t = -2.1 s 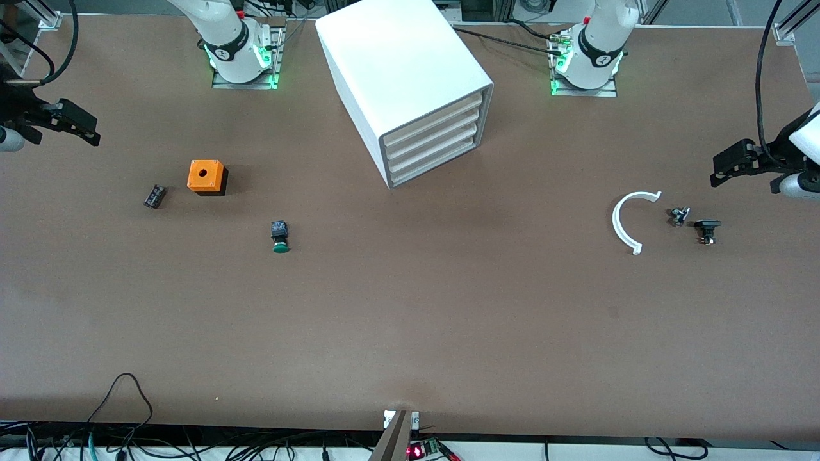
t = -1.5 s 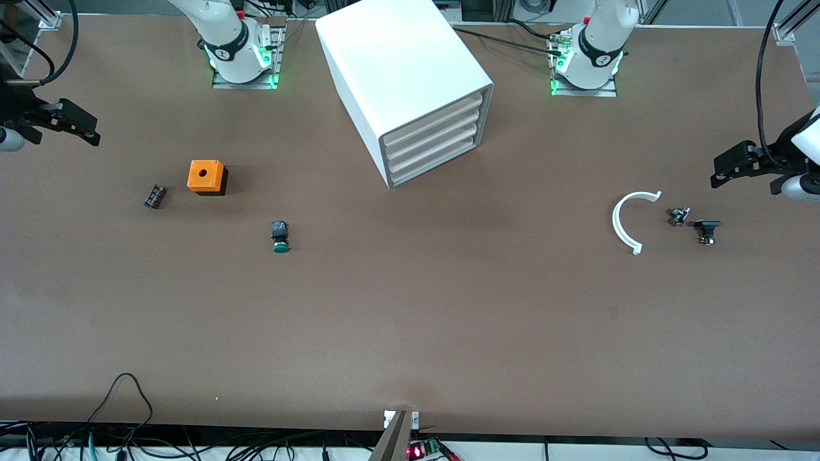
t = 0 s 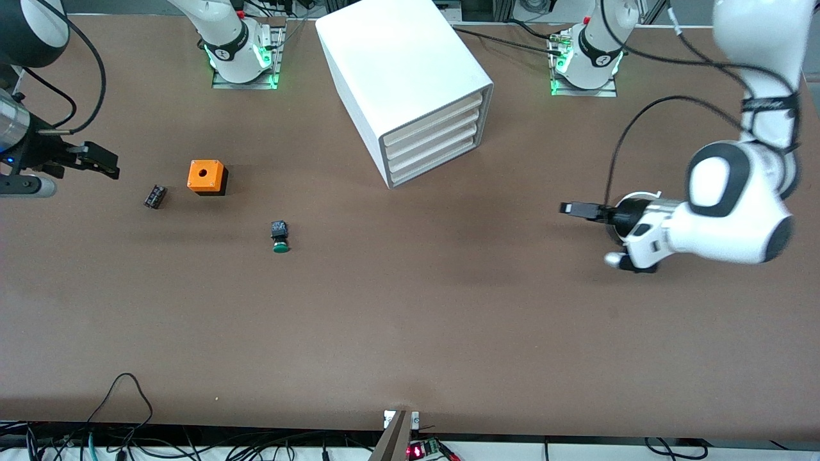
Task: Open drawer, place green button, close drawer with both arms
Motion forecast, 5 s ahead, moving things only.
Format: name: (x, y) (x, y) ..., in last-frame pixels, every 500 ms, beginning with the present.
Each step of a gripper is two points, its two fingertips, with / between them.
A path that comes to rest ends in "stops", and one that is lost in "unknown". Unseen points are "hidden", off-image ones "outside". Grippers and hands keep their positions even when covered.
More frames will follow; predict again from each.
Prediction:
white drawer: (413, 127) (413, 127) (413, 127) (413, 127) (415, 129) (442, 160) (455, 175) stops
robot's left gripper: (561, 207)/(587, 213) (486, 192)/(503, 200) (451, 164)/(463, 173) (436, 144)/(447, 154) (438, 141)/(443, 145) (477, 191)/(479, 193) (492, 207)/(498, 213) (536, 250)/(555, 262) (575, 255)/(596, 269) (641, 234)/(674, 257) (674, 207)/(721, 216)
robot's right gripper: (65, 174)/(115, 175) (70, 178)/(121, 179) (100, 196)/(146, 195) (136, 226)/(178, 224) (202, 251)/(239, 246) (242, 248)/(277, 243) (255, 238)/(288, 231) (256, 238)/(289, 231) (261, 236)/(287, 230) (268, 235)/(284, 232) (270, 245)/(284, 242)

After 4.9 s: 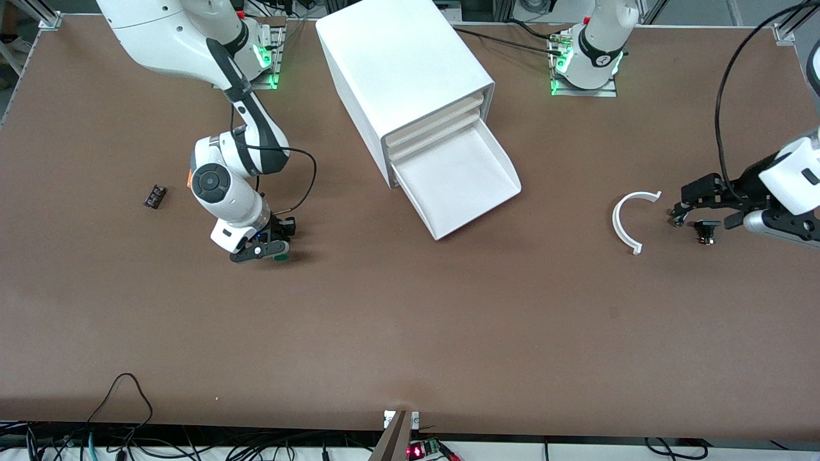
green push button: (281, 245) (303, 242) (324, 240) (375, 215) (415, 194) (431, 185) (447, 177) (455, 179) stops
robot's left gripper: (677, 211)/(722, 224) (676, 189)/(727, 192) (689, 173)/(743, 175) (687, 160)/(740, 161) (689, 160)/(741, 161) (688, 164)/(741, 165) (685, 168)/(737, 169) (681, 175)/(732, 176) (676, 190)/(726, 192) (625, 224)/(669, 226) (531, 246)/(566, 238)
robot's right gripper: (271, 242)/(285, 239) (258, 260)/(274, 255) (297, 251)/(308, 236) (362, 227)/(365, 210) (420, 207)/(416, 191) (438, 193)/(432, 179) (446, 185)/(439, 172) (449, 190)/(442, 178) (460, 194)/(449, 168) (439, 203)/(437, 170) (342, 244)/(376, 218)

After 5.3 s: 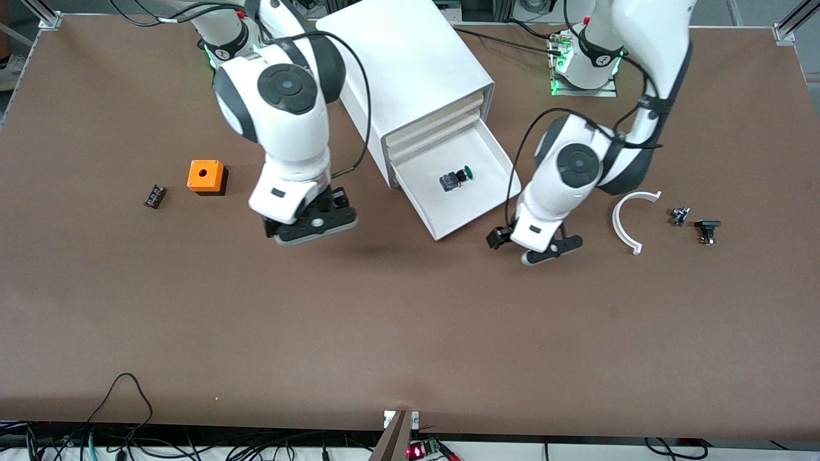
green push button: (455, 179) (455, 179) (450, 172) (436, 151) hidden hidden hidden hidden hidden hidden hidden
white drawer: (454, 175) (454, 175) (447, 168) (426, 143) (413, 127) stops
robot's left gripper: (494, 245)/(527, 234) (481, 245)/(511, 231) (461, 222)/(491, 211) (441, 195)/(473, 187) (426, 176)/(457, 171) (427, 177)/(459, 172) (475, 214)/(508, 201) (532, 215)/(571, 201) (618, 195)/(665, 190) (688, 175)/(739, 174) (691, 172)/(742, 172)
robot's right gripper: (285, 240)/(330, 228) (229, 216)/(276, 226) (131, 206)/(181, 222) (104, 199)/(152, 215) (73, 199)/(125, 206) (54, 190)/(102, 192) (72, 168)/(118, 172) (72, 168)/(118, 172) (68, 163)/(115, 166) (63, 154)/(111, 157) (62, 153)/(110, 157)

